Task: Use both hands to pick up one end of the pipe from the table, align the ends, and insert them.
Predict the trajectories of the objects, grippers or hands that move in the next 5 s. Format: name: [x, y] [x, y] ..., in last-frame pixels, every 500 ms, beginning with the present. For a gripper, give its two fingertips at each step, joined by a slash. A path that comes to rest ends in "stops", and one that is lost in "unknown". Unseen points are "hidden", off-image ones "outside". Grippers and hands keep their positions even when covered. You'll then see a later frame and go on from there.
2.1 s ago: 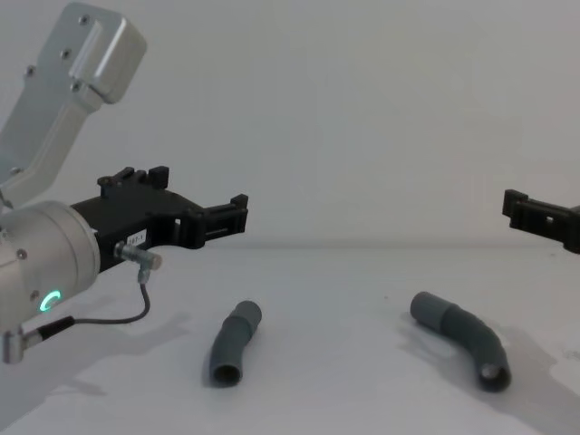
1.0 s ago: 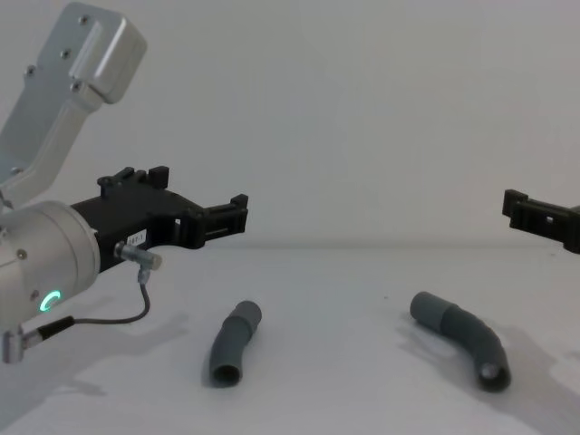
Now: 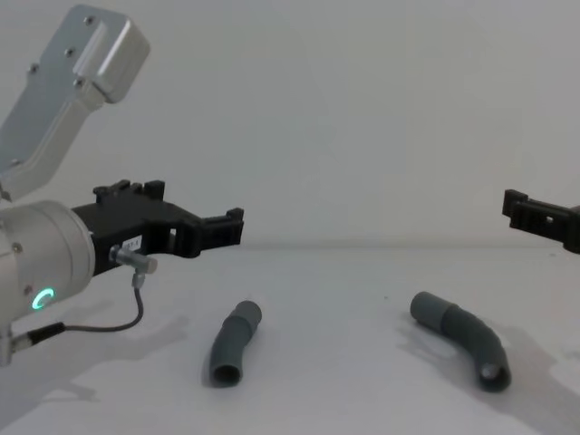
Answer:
gray hose with white connector: [235, 339] [235, 339] [235, 339] [235, 339] [235, 339] [235, 339] [235, 339] [229, 339] [222, 338] stops
left gripper: [155, 188]/[237, 218] [147, 225]/[227, 257] [158, 250]/[238, 279] [169, 275]/[248, 301] [182, 292]/[258, 315] [192, 303]/[267, 326] [198, 314]/[268, 335] [207, 322]/[258, 338] [216, 326]/[246, 337] stops

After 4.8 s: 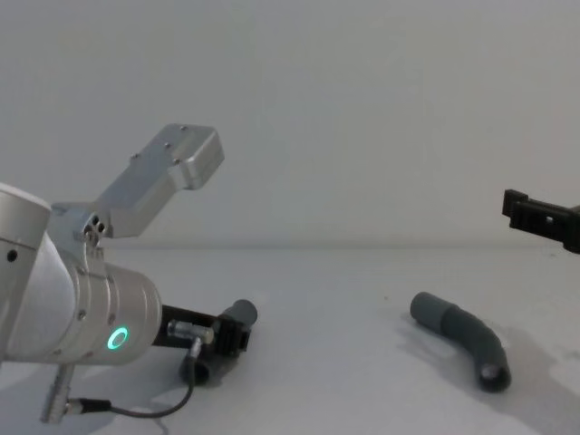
right gripper: [511, 202]/[578, 179] [511, 202]/[578, 179] [511, 202]/[578, 179] [510, 214]/[578, 189] [520, 237]/[578, 210] [533, 262]/[578, 233] [512, 269]/[573, 240] [491, 280]/[563, 249] [467, 301]/[537, 269] [442, 322]/[511, 288] [423, 336]/[491, 303]

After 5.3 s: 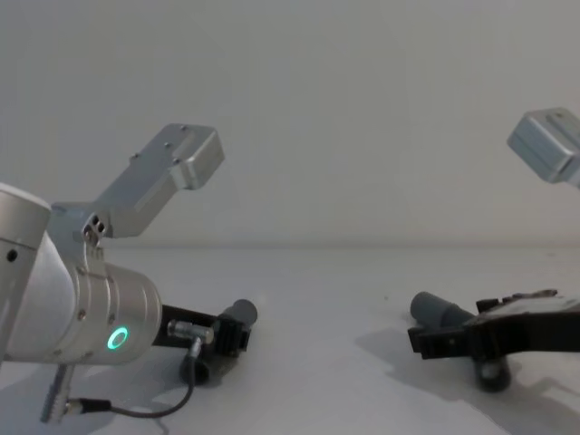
gray hose with white connector: [222, 338] [222, 338] [222, 338] [222, 338] [223, 338] [226, 333] [229, 316] [232, 298] [237, 282] [261, 275] [282, 273]
gray hose with wide socket: [466, 334] [464, 334] [454, 335] [450, 338] [449, 339] [451, 326] [462, 304] [474, 281] [488, 265] [502, 263] [508, 260]
left gripper: [216, 326]/[246, 337] [216, 326]/[246, 337] [216, 326]/[246, 337] [216, 326]/[246, 337] [217, 326]/[246, 337] [221, 321]/[249, 333] [225, 302]/[251, 319] [229, 283]/[252, 305] [236, 264]/[256, 291] [261, 257]/[280, 288] [282, 254]/[301, 287]
right gripper: [415, 339]/[484, 308] [411, 343]/[480, 315] [417, 343]/[471, 320] [428, 343]/[465, 324] [436, 340]/[460, 324] [437, 326]/[460, 309] [449, 305]/[465, 284] [460, 283]/[471, 258] [474, 268]/[479, 238] [491, 270]/[493, 236] [498, 268]/[499, 234]

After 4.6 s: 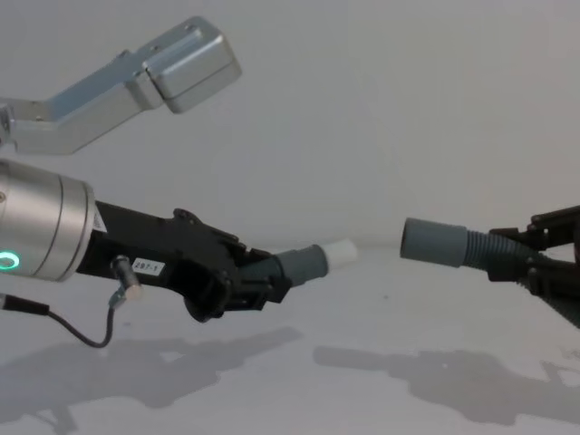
gray hose with white connector: [266, 275] [285, 273] [292, 270] [296, 267] [298, 269] [297, 273] [292, 281] [288, 286] [287, 288] [286, 291] [283, 290]
gray hose with wide socket: [504, 262] [508, 260] [506, 267] [504, 273] [500, 273] [495, 273] [489, 271] [485, 272] [482, 278] [481, 286] [482, 288]
left gripper: [266, 256]/[285, 287] [286, 254]/[304, 287] [293, 251]/[311, 284] [298, 248]/[315, 282] [299, 250]/[317, 283] [298, 254]/[315, 287] [292, 262]/[310, 296] [289, 267]/[307, 301] [288, 270]/[306, 303] stops
right gripper: [494, 269]/[496, 236] [498, 268]/[500, 234] [494, 274]/[496, 240] [491, 280]/[493, 246] [487, 279]/[488, 245] [482, 277]/[483, 244] [476, 275]/[478, 242] [471, 277]/[473, 244] [468, 284]/[470, 250] [467, 291]/[469, 258] [467, 293]/[469, 260]

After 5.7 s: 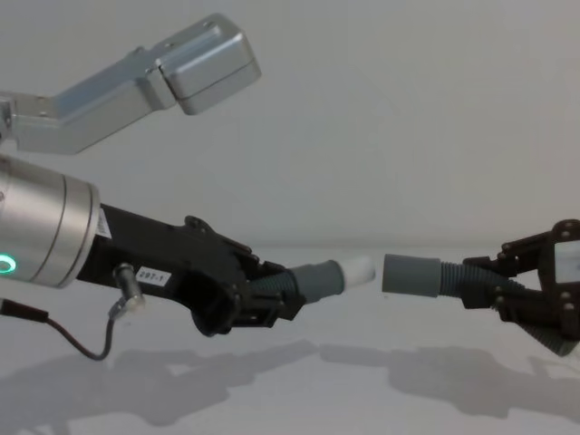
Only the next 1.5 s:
gray hose with white connector: [278, 288] [289, 289] [299, 290] [304, 291]
left gripper: [279, 269]/[298, 304] [289, 270]/[308, 305] [298, 271]/[317, 307] [304, 273]/[323, 309]

